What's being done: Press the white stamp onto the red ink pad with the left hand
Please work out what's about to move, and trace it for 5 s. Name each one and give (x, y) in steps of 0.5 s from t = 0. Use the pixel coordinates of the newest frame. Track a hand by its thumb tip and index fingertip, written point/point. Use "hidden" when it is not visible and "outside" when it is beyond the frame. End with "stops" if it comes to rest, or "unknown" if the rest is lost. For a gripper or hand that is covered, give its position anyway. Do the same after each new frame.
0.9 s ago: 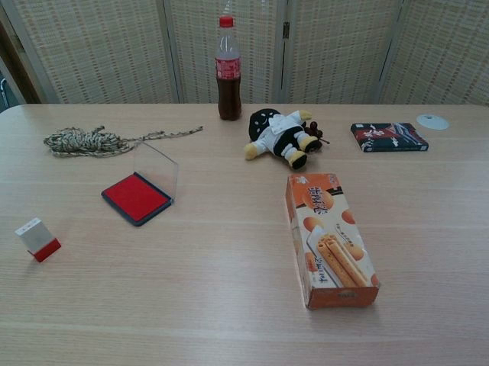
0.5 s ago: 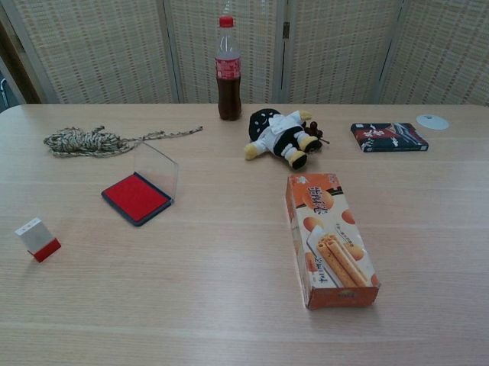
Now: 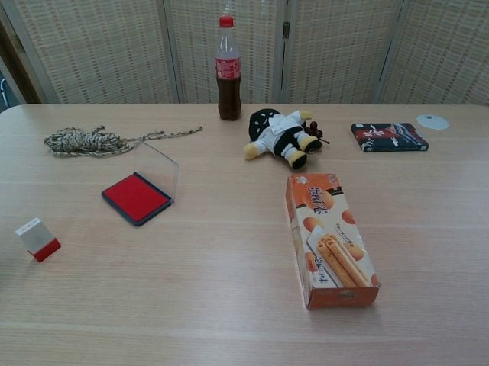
white stamp with red base: (38, 240) (38, 240) (38, 240) (38, 240) (38, 240) (35, 242) (29, 246) (29, 243) (32, 223) (63, 202) (99, 184)
left robot hand: outside (0, 233)/(39, 193) (8, 242)/(52, 204) (11, 248)/(55, 216) (12, 248)/(49, 223) (15, 247)/(45, 227) (14, 247)/(38, 230) (13, 244)/(37, 227) (17, 224)/(42, 208) (49, 201)/(73, 188) (87, 182)/(110, 172)

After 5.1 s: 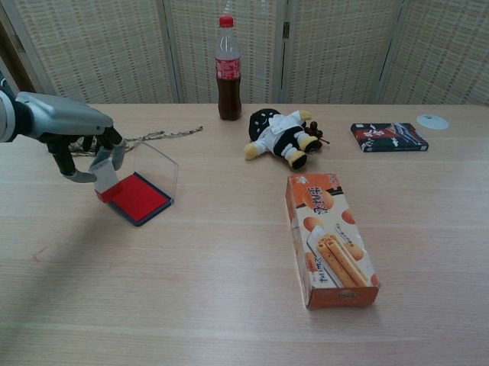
white stamp with red base: (106, 181) (138, 184) (145, 190) (144, 194) (131, 187) (73, 191) (75, 203) (78, 211) (80, 213) (84, 213) (86, 213)
left robot hand: (95, 178)/(117, 169) (130, 181)/(149, 171) (138, 187)/(155, 178) (135, 191)/(153, 181) (121, 185)/(141, 175) (61, 191)/(83, 178) (64, 203)/(84, 189) (67, 212)/(86, 198) (69, 214)/(91, 196) (69, 216)/(101, 188) (41, 180)/(71, 147)

